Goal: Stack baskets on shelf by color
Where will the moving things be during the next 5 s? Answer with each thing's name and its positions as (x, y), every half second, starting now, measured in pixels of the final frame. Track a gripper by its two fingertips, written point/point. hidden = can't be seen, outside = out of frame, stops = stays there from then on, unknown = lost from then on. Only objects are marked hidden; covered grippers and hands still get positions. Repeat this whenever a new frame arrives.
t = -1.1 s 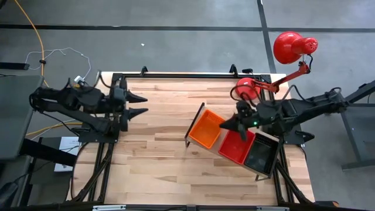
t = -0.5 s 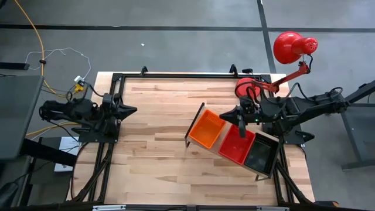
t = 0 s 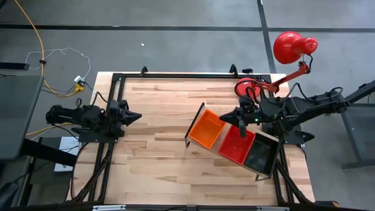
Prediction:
robot's right gripper: (219, 118)/(219, 118) (220, 119)/(220, 119) (228, 124)/(228, 124) (241, 116)/(241, 116) (244, 112)/(244, 112) (238, 110)/(238, 110) (237, 113)/(237, 113) stops

